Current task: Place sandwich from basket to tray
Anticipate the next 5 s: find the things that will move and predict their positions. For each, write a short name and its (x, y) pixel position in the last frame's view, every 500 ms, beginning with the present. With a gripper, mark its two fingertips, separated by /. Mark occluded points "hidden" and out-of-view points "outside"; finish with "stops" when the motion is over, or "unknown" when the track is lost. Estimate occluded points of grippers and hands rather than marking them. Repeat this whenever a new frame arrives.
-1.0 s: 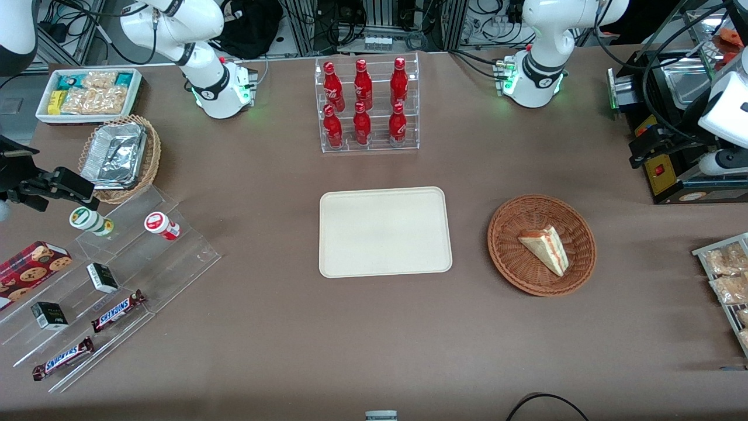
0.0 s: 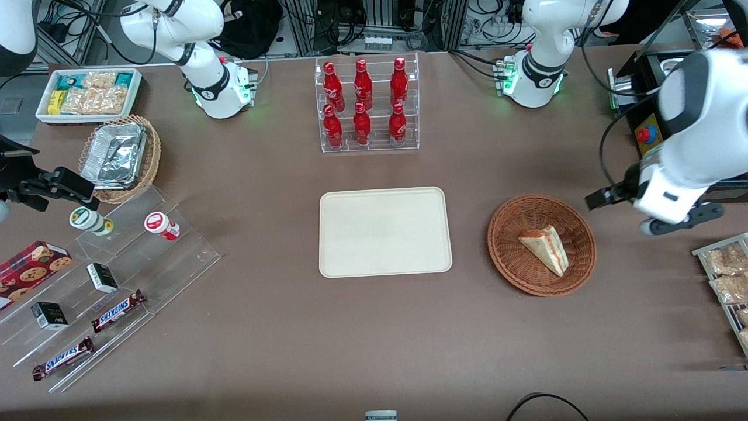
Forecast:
triangular sandwich: (546, 249) (546, 249) (546, 249) (545, 249) (518, 246) (491, 242) (462, 238) (429, 232) (395, 226) (380, 223) (380, 223)
gripper: (591, 205)/(630, 193) (553, 233)/(580, 214) (541, 240)/(565, 220) (538, 242)/(552, 229) (549, 242)/(556, 236) (524, 231)/(529, 227) (444, 208)/(449, 206) (384, 214)/(389, 213) (379, 210)/(383, 210) (378, 209)/(383, 208) (365, 210)/(390, 207)

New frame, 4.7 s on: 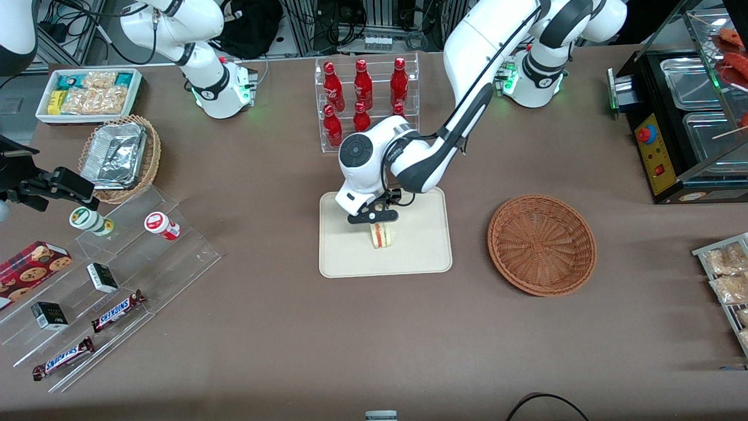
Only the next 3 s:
gripper: (373, 209)/(387, 207) (359, 213)/(391, 206) (424, 217)/(459, 200) (542, 186)/(581, 163) (611, 165)/(657, 149) (628, 143)/(673, 132) (615, 155)/(663, 150)

